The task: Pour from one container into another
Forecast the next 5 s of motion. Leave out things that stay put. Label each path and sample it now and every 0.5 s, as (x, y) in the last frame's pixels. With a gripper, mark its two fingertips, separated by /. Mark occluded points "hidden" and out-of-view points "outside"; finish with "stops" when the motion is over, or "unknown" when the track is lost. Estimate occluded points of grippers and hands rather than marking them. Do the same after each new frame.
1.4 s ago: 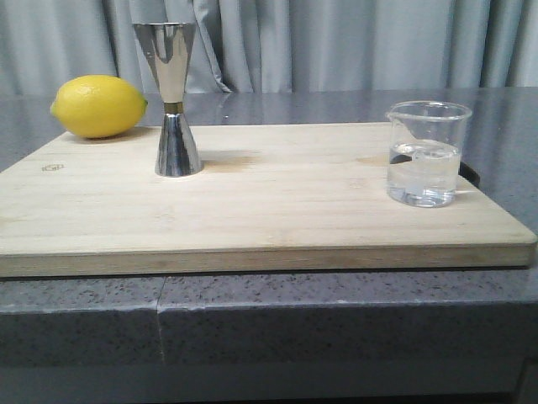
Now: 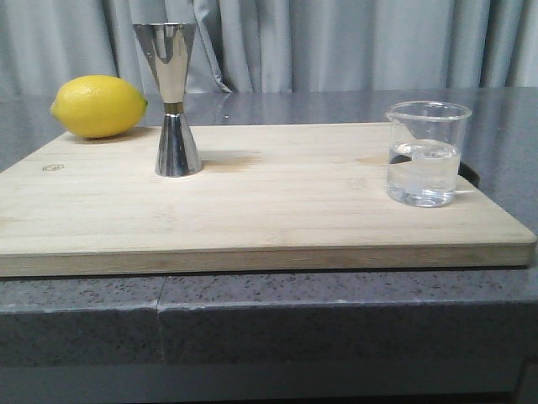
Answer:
robot's left gripper: outside outside outside outside outside/(12, 66) (101, 98)/(115, 93) (187, 99)/(197, 97) (199, 93)/(205, 92) stops
robot's right gripper: outside outside outside outside outside outside outside outside outside (495, 113)/outside (444, 116)/(519, 105)

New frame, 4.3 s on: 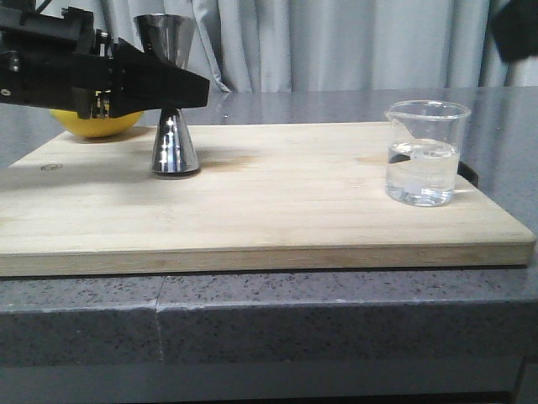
steel jigger: (171, 93) (171, 93) (171, 93) (171, 93) (171, 93) (171, 93) (171, 93) (171, 93) (180, 93) (190, 93) (197, 76)
small glass beaker: (425, 154) (425, 154) (425, 154) (428, 153) (432, 151) (378, 94) hidden hidden hidden hidden hidden
robot's left gripper: (200, 93)/(204, 93) (200, 93)/(204, 93) (200, 93)/(204, 93) (200, 93)/(204, 93) (200, 93)/(204, 93) (200, 93)/(204, 93) (200, 93)/(204, 93) (200, 93)/(204, 93) (200, 92)/(204, 94) (222, 95)/(225, 98) (226, 76)/(230, 79)
robot's right gripper: (512, 2)/outside (464, 126)/(536, 117) (424, 146)/(500, 128) (394, 148)/(468, 131) (400, 152)/(448, 140) (365, 109)/(410, 102) outside outside outside outside outside

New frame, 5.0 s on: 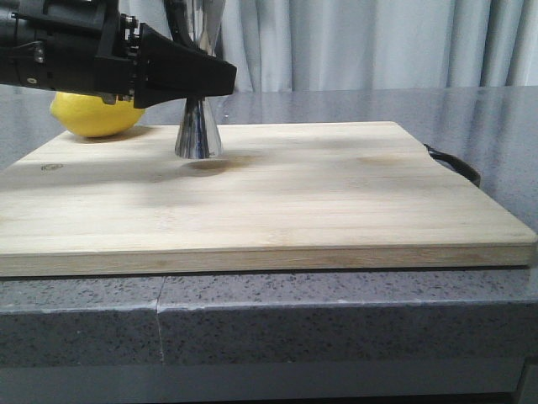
steel jigger: (197, 76) (198, 67) stops
small glass beaker: hidden hidden hidden hidden hidden hidden hidden hidden (304, 0) (331, 35) (365, 78)
robot's left gripper: (226, 76)/(230, 79) (228, 67)/(231, 71) stops
robot's right gripper: outside outside outside outside outside outside outside outside outside (313, 16)/(351, 10) (363, 58)/(404, 53)

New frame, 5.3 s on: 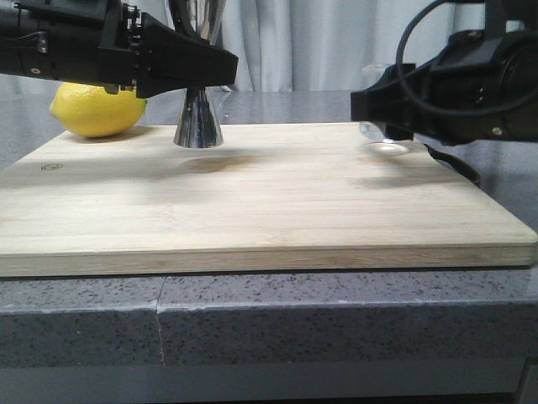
steel jigger: (198, 65) (198, 65) (198, 65) (198, 65) (198, 65) (196, 77) (194, 90) (194, 95) stops
small glass beaker: (386, 104) (378, 108) (371, 113) stops
robot's left gripper: (228, 65)/(232, 68) (228, 65)/(232, 68) (228, 65)/(232, 68) (228, 65)/(232, 68) (228, 65)/(232, 68) (228, 64)/(232, 69) (227, 90)/(230, 95) (227, 92)/(230, 98) (225, 90)/(232, 99) (195, 81)/(207, 92) (30, 65)/(48, 78)
robot's right gripper: (369, 98)/(408, 94) (347, 116)/(388, 109) (349, 130)/(409, 121) (412, 117)/(481, 111) (451, 66)/(523, 65) (452, 69)/(523, 68) (452, 70)/(523, 69) (452, 70)/(523, 69) (452, 70)/(523, 69) (453, 73)/(524, 72) (531, 68)/outside

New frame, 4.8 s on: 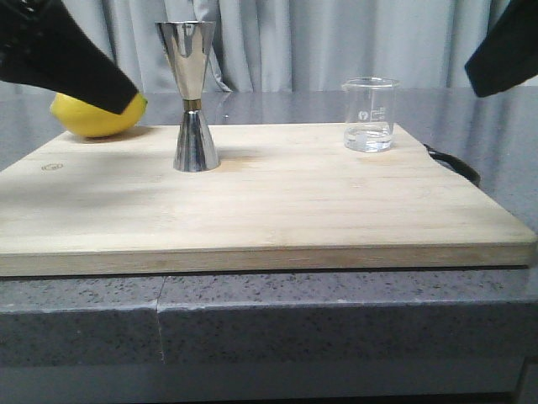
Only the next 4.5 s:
robot's left gripper: (124, 83)/(135, 96) outside outside stops
robot's right gripper: (477, 73)/outside outside outside stops

